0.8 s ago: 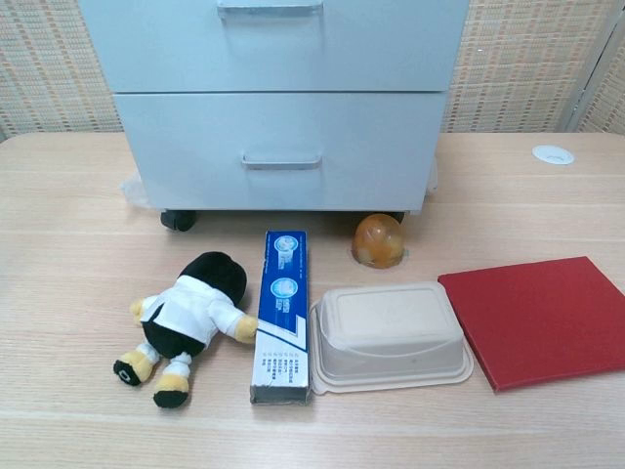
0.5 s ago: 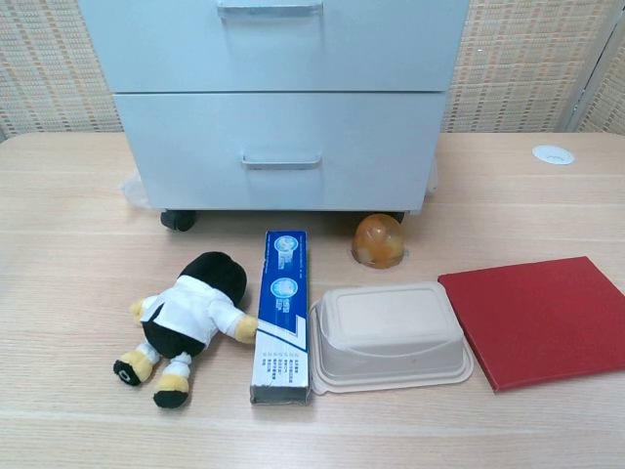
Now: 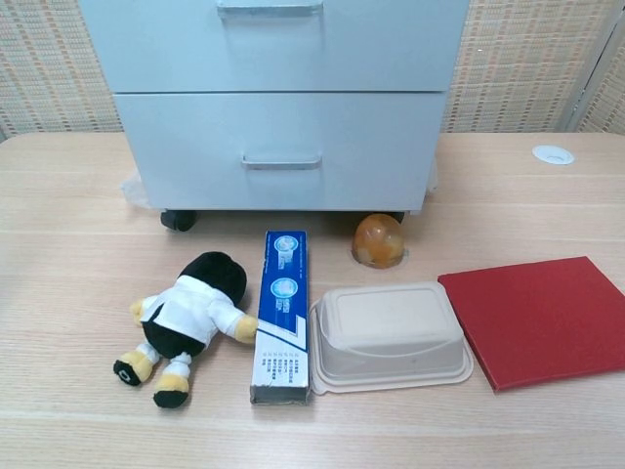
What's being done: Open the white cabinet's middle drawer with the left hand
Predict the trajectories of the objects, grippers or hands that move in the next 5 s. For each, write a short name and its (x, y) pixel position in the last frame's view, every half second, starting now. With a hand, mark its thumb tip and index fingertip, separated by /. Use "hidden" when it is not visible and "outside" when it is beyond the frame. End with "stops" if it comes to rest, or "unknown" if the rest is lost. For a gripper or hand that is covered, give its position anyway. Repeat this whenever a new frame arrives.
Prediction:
white cabinet drawer with handle: (276, 45) (276, 45) (276, 45) (276, 45) (276, 45) (276, 45) (276, 47) (274, 50) (272, 55) (270, 60) (267, 64)
five-fingered robot hand: outside outside (83, 59)/(138, 23) (144, 38)/(193, 8) (190, 25)/(234, 2) (213, 18)/(254, 5) (218, 21)/(255, 11) (214, 28)/(253, 17) (209, 30)/(251, 23) (205, 38)/(250, 31) (196, 44)/(245, 37)

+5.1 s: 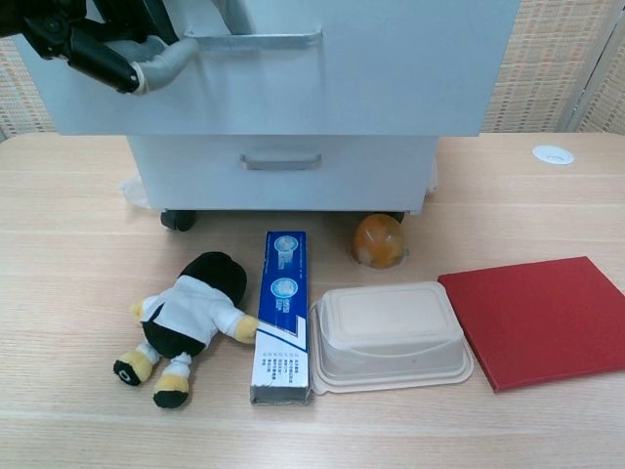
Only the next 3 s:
five-fingered robot hand: (194, 45)/(243, 38) (179, 46)/(237, 43) (167, 38)/(229, 35) (152, 0)/(220, 0) outside outside outside

